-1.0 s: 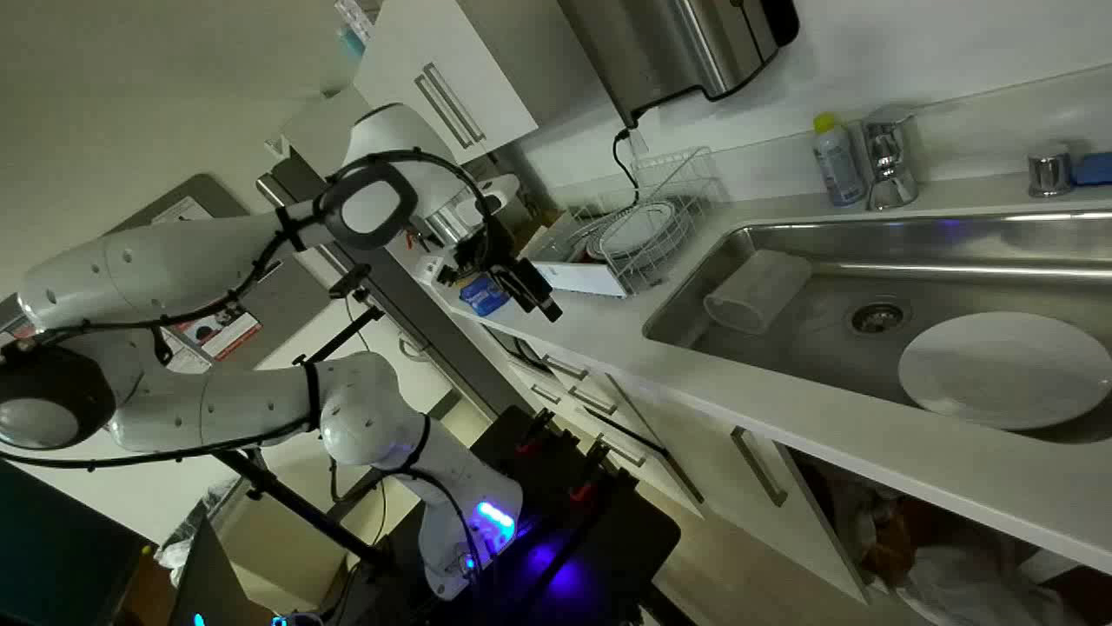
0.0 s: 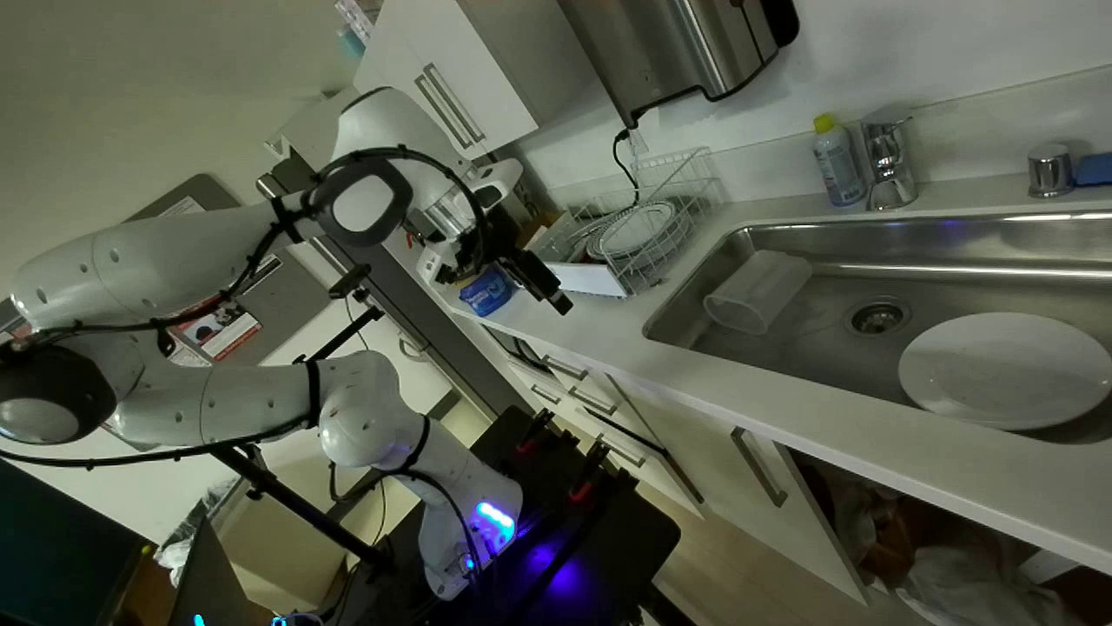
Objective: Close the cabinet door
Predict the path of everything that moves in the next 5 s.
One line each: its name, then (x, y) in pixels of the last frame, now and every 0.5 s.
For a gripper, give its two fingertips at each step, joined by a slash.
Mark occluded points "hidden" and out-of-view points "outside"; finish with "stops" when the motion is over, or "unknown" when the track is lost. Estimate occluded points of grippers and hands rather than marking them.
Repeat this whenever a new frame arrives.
gripper: (569, 307)/(546, 296) (629, 323)/(613, 293) (677, 395)/(668, 348) (679, 394)/(670, 347) (727, 436)/(730, 371) (795, 599)/(827, 508) outside outside outside outside outside

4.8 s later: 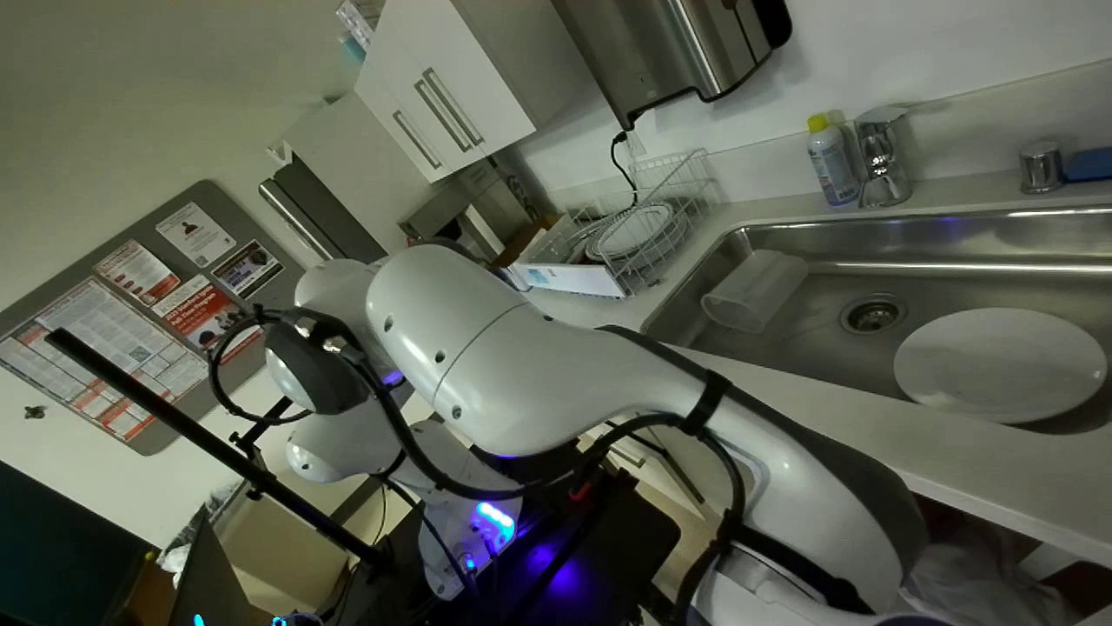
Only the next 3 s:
gripper: outside outside outside (841, 592)/(842, 592) (826, 503)/(826, 503) (825, 529)/(825, 529) (795, 592)/(795, 591)

